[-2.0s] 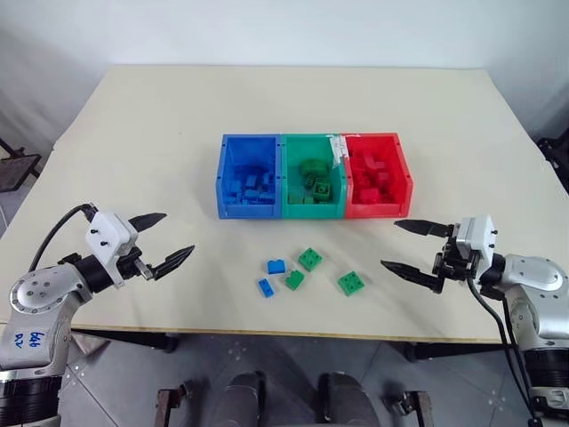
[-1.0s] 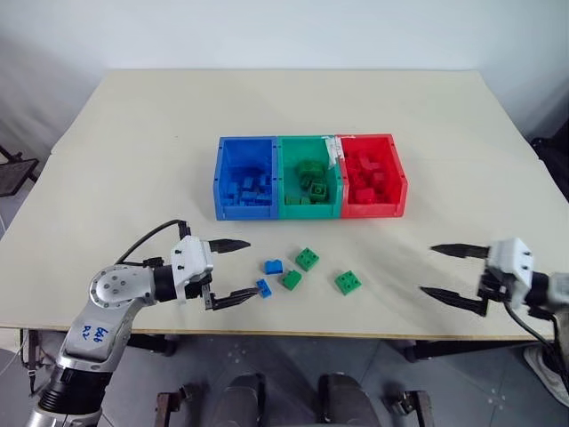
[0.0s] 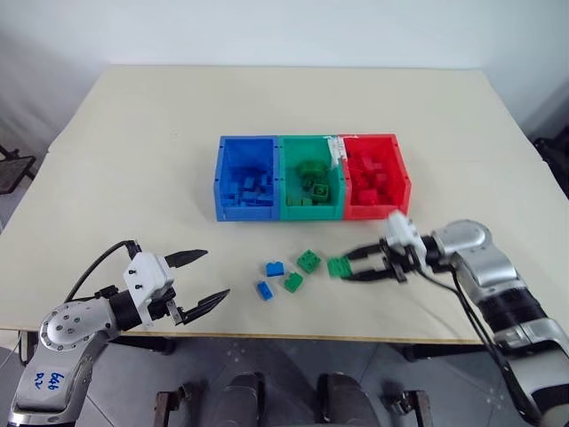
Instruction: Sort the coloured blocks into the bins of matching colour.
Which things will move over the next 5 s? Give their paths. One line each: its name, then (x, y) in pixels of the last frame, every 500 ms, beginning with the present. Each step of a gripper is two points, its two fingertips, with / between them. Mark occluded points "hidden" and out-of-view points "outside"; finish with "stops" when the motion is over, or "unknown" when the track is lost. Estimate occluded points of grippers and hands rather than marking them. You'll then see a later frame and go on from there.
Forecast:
green square block: (339, 267) (305, 191) (300, 184) (284, 184) (295, 184) (292, 184) (291, 184) (299, 181) (288, 182) stops
green square block: (309, 261) (308, 261) (313, 261) (301, 259) (309, 260) (311, 221) (315, 173) (304, 191) (294, 191) stops
left gripper: (209, 252)/(230, 289) (216, 244)/(237, 282) (220, 242)/(239, 281) (241, 245)/(253, 286) (198, 263)/(219, 301) (201, 248)/(226, 283) (203, 230)/(231, 263) (204, 231)/(230, 266) (233, 245)/(248, 285) (219, 254)/(236, 293) (207, 258)/(228, 296)
right gripper: (342, 256)/(340, 278) (349, 202)/(338, 229) (389, 213)/(377, 251) (379, 239)/(379, 280) (305, 249)/(310, 287) (312, 214)/(309, 241) (324, 171)/(312, 187) (355, 168)/(335, 202) (375, 223)/(369, 262) (336, 245)/(338, 280) (310, 254)/(312, 278)

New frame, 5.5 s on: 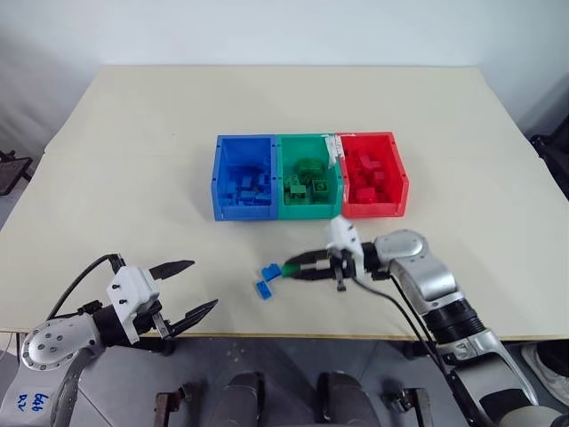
small green block: (291, 270) (296, 223) (301, 201) (309, 183) (310, 183) (312, 183) (311, 183) (315, 184) (312, 183) (304, 182) (312, 183)
blue block: (271, 271) (271, 272) (271, 272) (274, 272) (275, 272) (276, 270) (261, 244) (229, 185) (232, 187) (225, 189) (234, 188)
small blue block: (263, 290) (263, 290) (263, 290) (267, 290) (268, 291) (267, 287) (261, 274) (263, 272) (260, 274) (255, 276) (261, 273)
left gripper: (196, 262)/(219, 299) (188, 258)/(211, 294) (178, 259)/(201, 294) (193, 256)/(212, 294) (240, 261)/(256, 287) (269, 262)/(282, 276) (257, 239)/(267, 248) (225, 179)/(240, 189) (235, 161)/(255, 173) (201, 196)/(226, 223) (154, 241)/(175, 279)
right gripper: (284, 262)/(286, 276) (320, 232)/(320, 255) (360, 232)/(358, 265) (390, 232)/(388, 275) (382, 236)/(379, 280) (376, 236)/(372, 280) (374, 233)/(368, 277) (374, 224)/(365, 267) (386, 197)/(365, 236) (377, 190)/(359, 233) (371, 225)/(365, 271)

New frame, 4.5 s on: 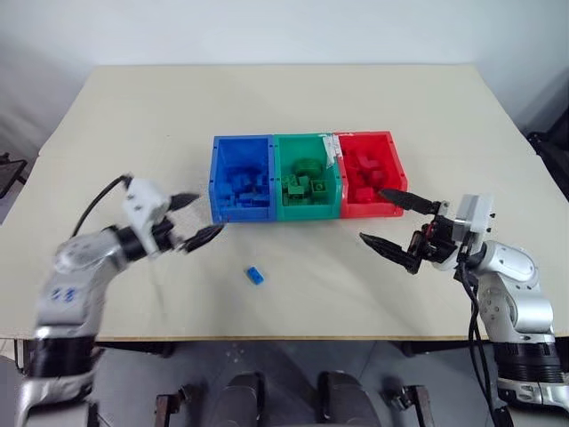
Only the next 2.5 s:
small blue block: (255, 276) (261, 273) (259, 273) (262, 273) (264, 241) (260, 157)
left gripper: (201, 196)/(226, 223) (154, 241)/(175, 279) (260, 256)/(262, 300) (265, 266)/(262, 285) (259, 237)/(262, 247) (252, 157)/(258, 165)
right gripper: (377, 190)/(359, 233) (371, 225)/(365, 271) (399, 258)/(397, 303) (396, 262)/(394, 308) (386, 240)/(379, 283) (385, 210)/(368, 246)

